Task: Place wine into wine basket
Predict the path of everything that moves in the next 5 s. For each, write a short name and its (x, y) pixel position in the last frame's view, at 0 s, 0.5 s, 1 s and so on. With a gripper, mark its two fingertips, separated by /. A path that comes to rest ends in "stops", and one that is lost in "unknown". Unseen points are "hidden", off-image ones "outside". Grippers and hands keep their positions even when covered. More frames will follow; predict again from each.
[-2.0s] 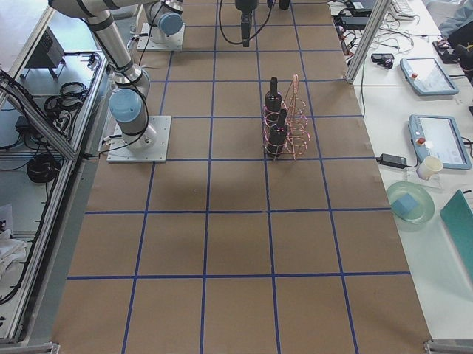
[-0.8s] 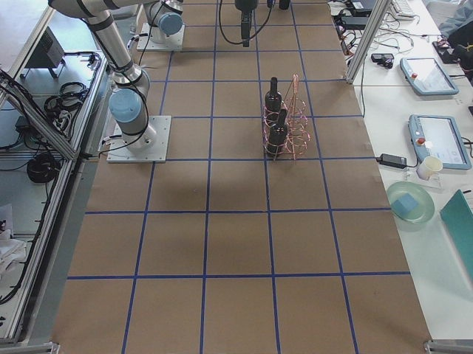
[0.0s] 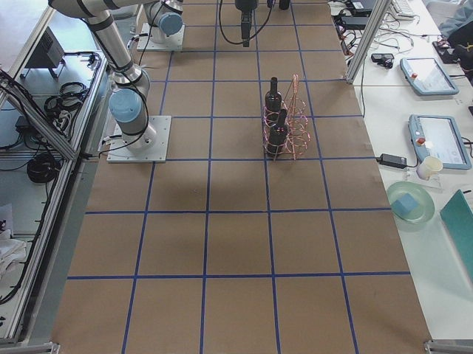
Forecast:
dark wine bottle: (285, 1) (286, 1) (283, 5) (280, 11) (275, 17) (267, 24) (259, 31) (253, 36) stops
robot's left gripper: outside outside outside outside outside (265, 7)/(266, 10) (259, 14)/(260, 18) stops

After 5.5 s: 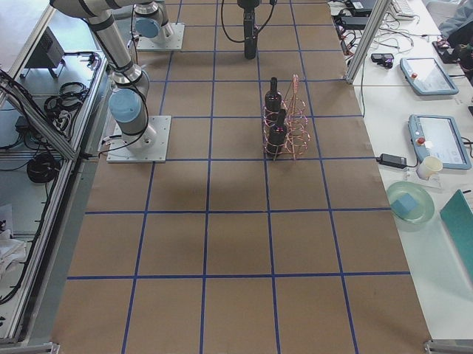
dark wine bottle: (251, 38) (251, 38) (251, 38) (251, 38) (251, 38) (251, 38) (251, 38) (251, 38) (250, 38) (247, 43) (244, 48)
robot's left gripper: outside/(260, 5) outside outside outside outside stops
robot's right gripper: (251, 30)/(249, 46) (257, 21)/(254, 36) (260, 10)/(256, 23) (262, 4)/(258, 16) (258, 7)/(258, 18) (256, 11)/(258, 22) (254, 11)/(256, 22) (253, 13)/(255, 22) (253, 17)/(254, 21) stops

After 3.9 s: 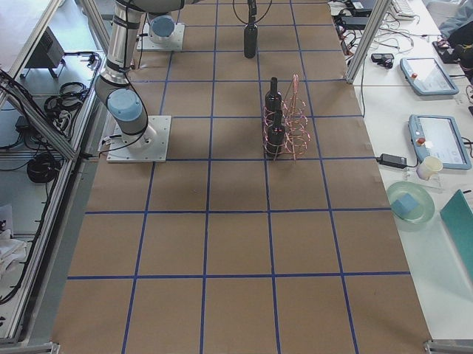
dark wine bottle: (251, 37) (247, 42) (244, 47) (241, 55) (240, 73) (238, 90) (252, 96) (272, 97) (278, 100) (280, 104) (280, 109)
robot's right gripper: (253, 17)/(254, 21) (253, 15)/(254, 19) (252, 16)/(253, 20) (243, 32)/(243, 37) (235, 51)/(236, 56) (242, 70)/(243, 75) (257, 70)/(258, 76) (281, 70)/(282, 76) (287, 75)/(289, 82) (287, 79)/(289, 85) (289, 88)/(290, 94)

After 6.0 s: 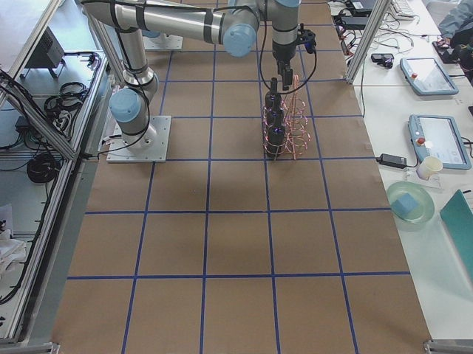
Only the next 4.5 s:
robot's right gripper: (282, 79)/(286, 93) (253, 46)/(255, 63) (243, 36)/(242, 52) (267, 32)/(268, 49) (265, 41)/(265, 57) (262, 35)/(264, 50) (268, 34)/(271, 49) (267, 37)/(269, 52) (263, 39)/(265, 54) (261, 40)/(263, 55)

